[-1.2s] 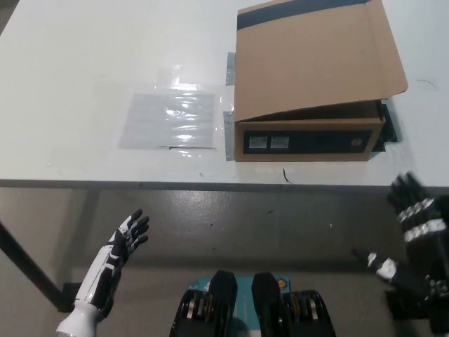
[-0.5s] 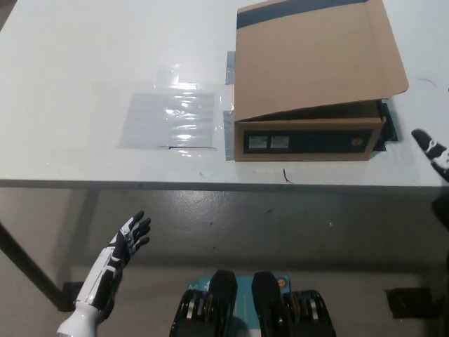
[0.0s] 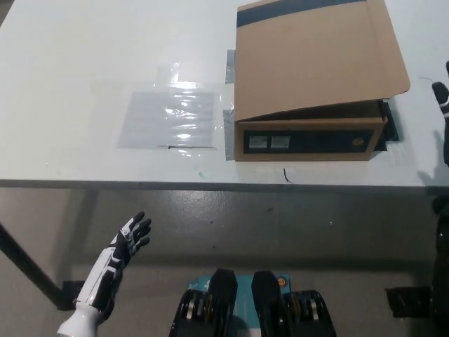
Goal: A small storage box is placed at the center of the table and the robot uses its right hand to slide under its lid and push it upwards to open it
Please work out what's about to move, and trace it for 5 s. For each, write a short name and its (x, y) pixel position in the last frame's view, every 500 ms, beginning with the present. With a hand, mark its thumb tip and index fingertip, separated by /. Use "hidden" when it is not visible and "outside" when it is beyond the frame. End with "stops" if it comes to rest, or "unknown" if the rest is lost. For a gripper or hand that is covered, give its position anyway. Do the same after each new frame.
brown cardboard box lid: (314, 55) (314, 55) (314, 55) (315, 53) (315, 49) (309, 41) (289, 32) (240, 31) (177, 38) (158, 56) (158, 52)
left white and black robot hand: (133, 220)/(143, 213) (133, 220)/(143, 213) (133, 220)/(144, 212) (134, 219)/(144, 212) (134, 218)/(145, 211) (134, 218)/(145, 211) (135, 218)/(146, 210) (137, 215)/(148, 207) (140, 212)/(151, 204) (143, 208)/(155, 201) (144, 209)/(155, 202)
right black robot hand: (436, 84)/(448, 63) (427, 76)/(426, 65) (419, 77)/(410, 74) (402, 79)/(393, 79) (381, 76)/(371, 81) (368, 55)/(358, 62) (322, 29)/(315, 41) (243, 31)/(244, 37) (162, 56)/(170, 53) (136, 99)/(150, 95) (154, 53)/(164, 38)

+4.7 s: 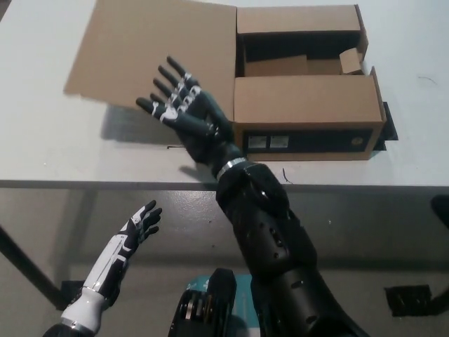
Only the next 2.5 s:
right black robot hand: (138, 101)/(152, 95) (164, 20)/(173, 0) (344, 20)/(389, 0) outside (354, 263)/(413, 181) (334, 282)/(381, 212)

